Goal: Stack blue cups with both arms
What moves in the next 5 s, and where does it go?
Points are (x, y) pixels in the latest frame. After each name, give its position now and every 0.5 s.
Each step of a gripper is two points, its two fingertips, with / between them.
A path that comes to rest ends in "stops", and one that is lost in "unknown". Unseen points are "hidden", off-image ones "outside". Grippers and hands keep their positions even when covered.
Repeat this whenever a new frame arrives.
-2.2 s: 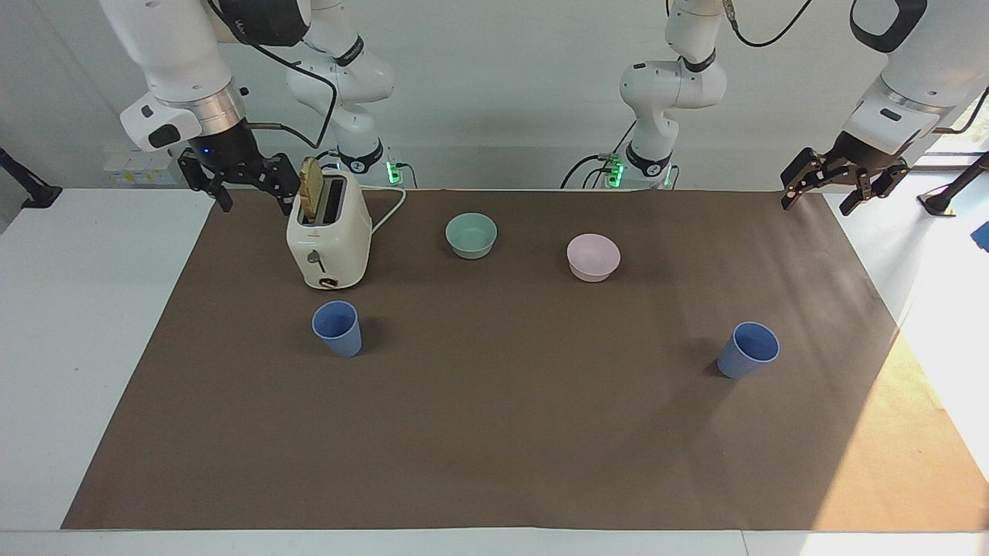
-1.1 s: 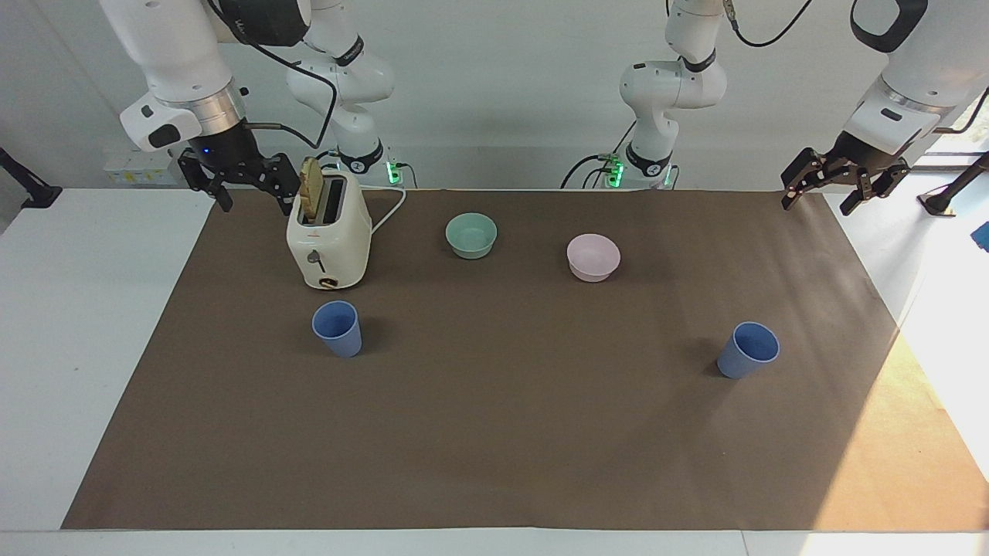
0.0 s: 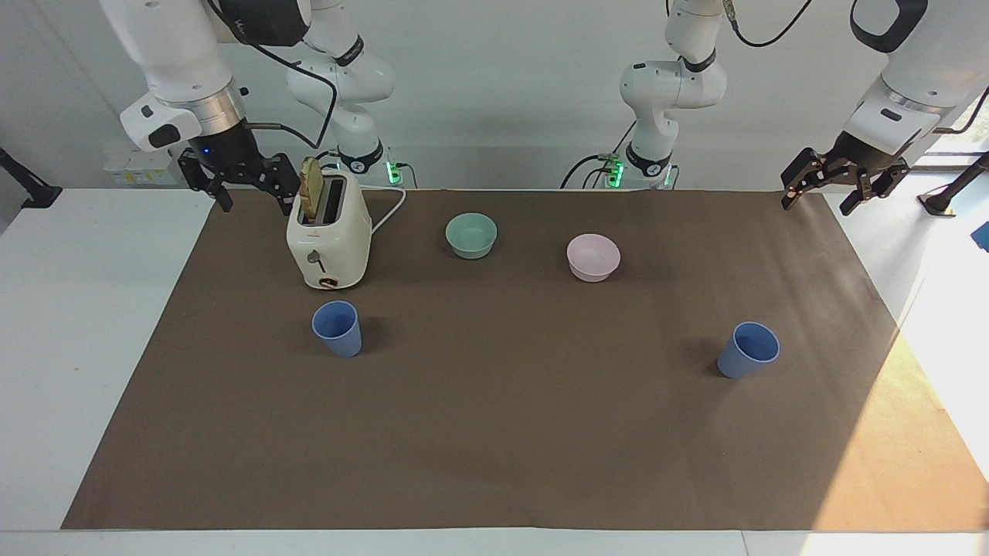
blue cup: (748, 351) (748, 351) (748, 351) (748, 351) (748, 351) (748, 351) (748, 351) (748, 351) (745, 349) (714, 342) (625, 335)
robot's left gripper: (789, 206)/(844, 210) (789, 206)/(844, 210) (788, 206)/(843, 210) (791, 211)/(847, 215) (800, 262)/(857, 265) (810, 309)/(866, 313) (783, 353)/(833, 358) (762, 355)/(804, 359) (766, 351)/(777, 353) (740, 343)/(742, 344) (642, 339)/(644, 339)

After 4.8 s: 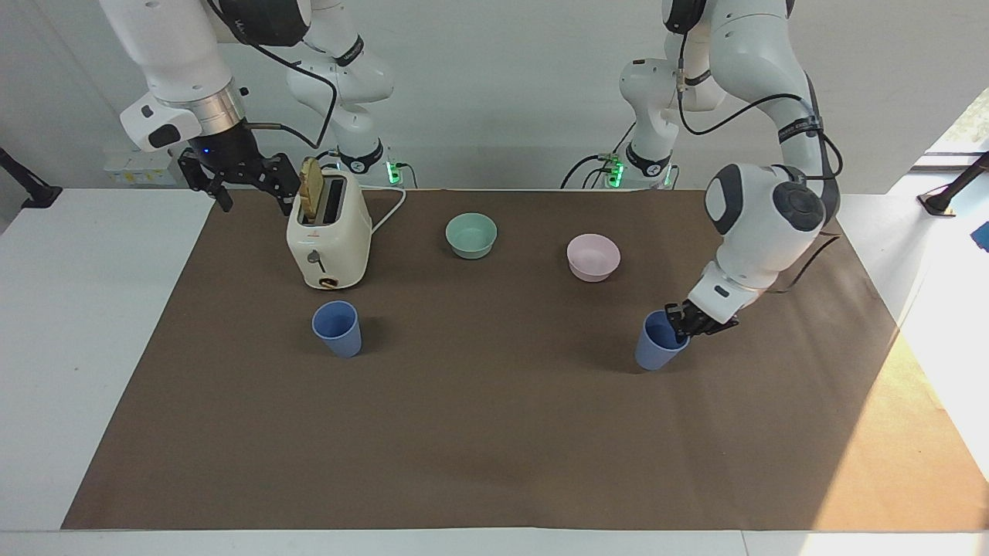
blue cup: (661, 340) (566, 327) (543, 312) stops
blue cup: (337, 327) (337, 327) (337, 327) (337, 327) (337, 327) (337, 327) (337, 327) (338, 327) (369, 321) (421, 284) (509, 267)
robot's left gripper: (682, 341)/(683, 341) (583, 324)/(585, 324) (558, 305)/(565, 305) (577, 300)/(617, 299) (717, 268)/(765, 270) (791, 244)/(844, 245) (799, 225)/(853, 228) (790, 226)/(843, 229) stops
robot's right gripper: (230, 208)/(286, 212) (230, 208)/(286, 212) (230, 208)/(286, 212) (226, 208)/(282, 212) (262, 232)/(314, 233) (290, 298)/(337, 299) (291, 319)/(335, 322) (309, 325)/(328, 326) (347, 316)/(349, 316) (405, 276)/(407, 276) (488, 257)/(490, 257)

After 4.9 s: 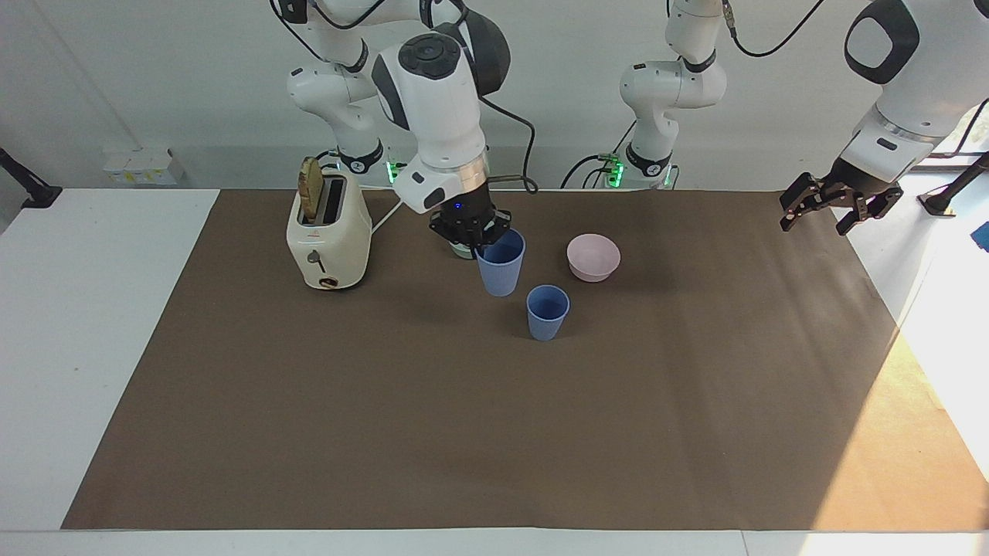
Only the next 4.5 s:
blue cup: (499, 263) (541, 283) (551, 283) (550, 301) stops
robot's right gripper: (475, 257)/(477, 257) (518, 276)/(520, 277) (530, 275)/(532, 276) (529, 282)/(533, 282) (494, 288)/(534, 291) (343, 273)/(398, 273) (229, 242)/(289, 238) (223, 243)/(280, 241) (229, 243)/(285, 242) (237, 243)/(292, 241)

